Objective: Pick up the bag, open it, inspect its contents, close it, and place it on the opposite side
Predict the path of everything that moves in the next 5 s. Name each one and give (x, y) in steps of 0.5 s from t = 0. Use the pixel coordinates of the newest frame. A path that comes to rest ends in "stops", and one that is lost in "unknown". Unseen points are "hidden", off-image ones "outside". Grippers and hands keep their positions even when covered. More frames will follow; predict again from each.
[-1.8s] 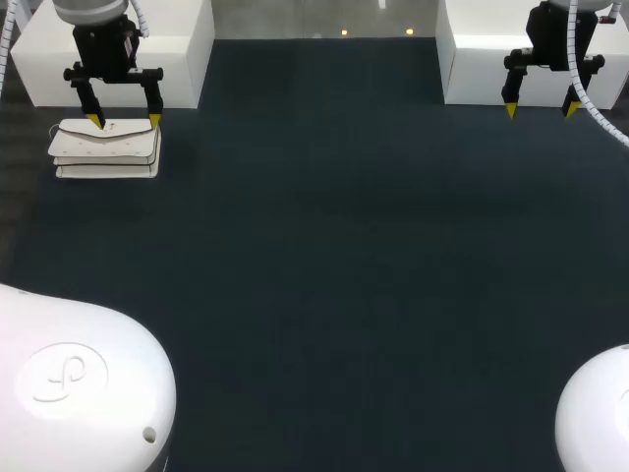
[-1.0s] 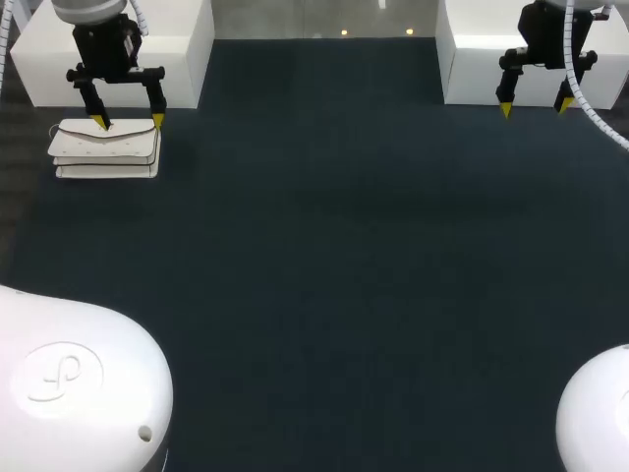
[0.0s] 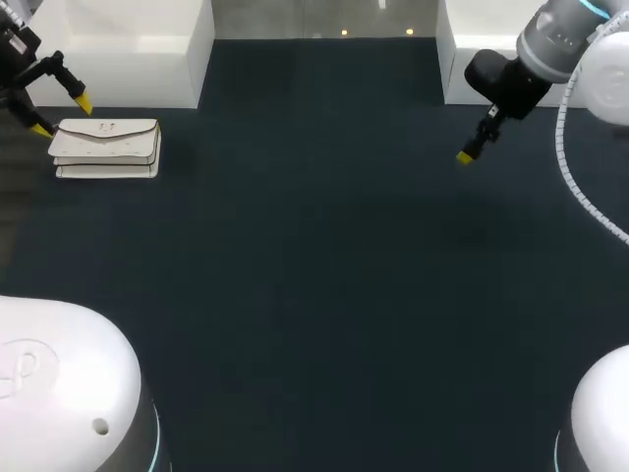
white flap handbag: (105, 148) (105, 148) (105, 148) (105, 148) (105, 148) (105, 148) (105, 148) (105, 148) (107, 148) (127, 153) (140, 156)
robot's left gripper: (65, 117) (48, 116) (46, 114) (36, 105) (32, 102) (34, 106) (44, 124) (53, 131) (58, 134) (69, 136) (94, 140)
robot's right gripper: (476, 141) (459, 151) (461, 154) (433, 161) (422, 162) stops

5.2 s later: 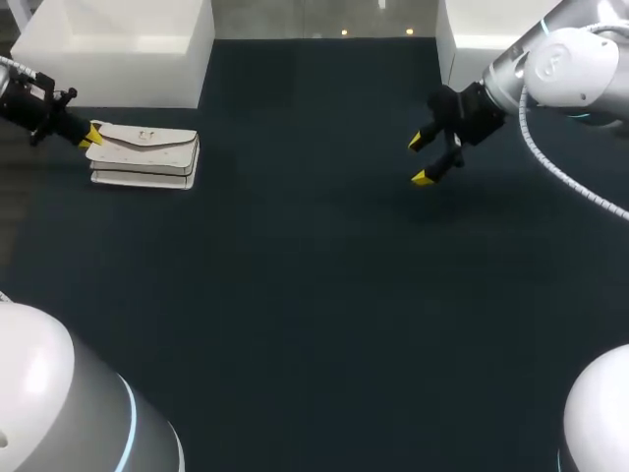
white flap handbag: (143, 156) (145, 157) (179, 162) (210, 165) (244, 164) (281, 167) (303, 172) (314, 176) stops
robot's left gripper: (94, 140) (95, 141) (133, 152) (159, 150) (195, 146) (234, 155) (255, 159) (267, 157) (268, 161) (254, 148) (228, 124)
robot's right gripper: (418, 161) (418, 161) (418, 161) (418, 161) (418, 161) (418, 161) (418, 161) (418, 161) (418, 161) (415, 149) (398, 141)

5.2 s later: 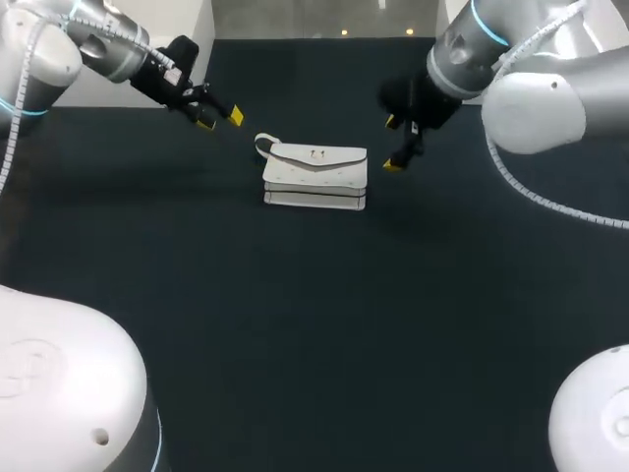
robot's left gripper: (222, 118) (216, 108) (227, 101) (239, 95) (238, 97) (255, 102) (262, 115) (261, 118) (266, 122) (279, 143) (287, 150)
robot's right gripper: (392, 142) (385, 145) (381, 143) (351, 160) (349, 174) (351, 181) stops

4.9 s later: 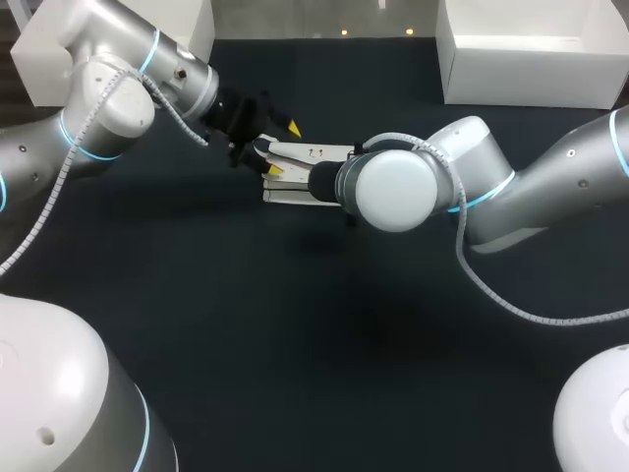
robot's left gripper: (286, 149) (288, 150) (287, 124) (290, 113) (290, 116) (286, 133) (288, 149) (291, 152) (293, 151) (297, 150) (292, 131)

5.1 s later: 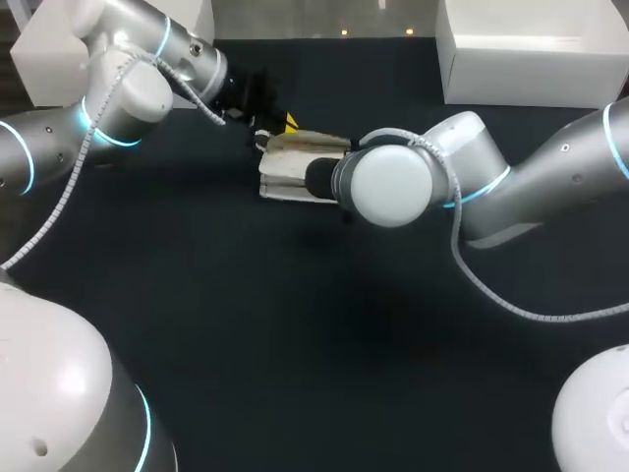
white flap handbag: (310, 168) (312, 170) (312, 170) (312, 170) (312, 170) (312, 168) (312, 164) (311, 156) (310, 147) stops
robot's left gripper: (291, 127) (288, 122) (295, 135) (297, 135) (299, 134) (300, 133) (301, 127) (301, 107) (298, 94) (292, 92) (298, 95)
robot's right gripper: (345, 177) (347, 180) (347, 180) (347, 180) (347, 180) (347, 180) (348, 180) (344, 152) (351, 136) (350, 117) (341, 113)

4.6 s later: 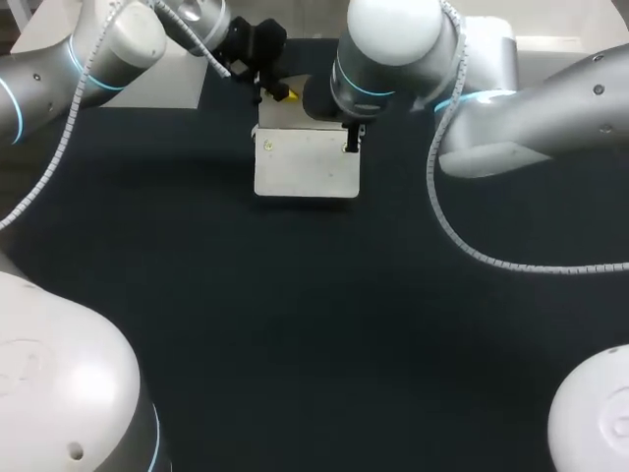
white flap handbag: (308, 144) (312, 147) (314, 147) (314, 144) (316, 141) (317, 140) stops
robot's right gripper: (349, 117) (340, 114) (341, 117) (338, 125) (340, 133) (341, 138) (340, 140) (340, 148) (341, 149) (340, 148) (339, 140)

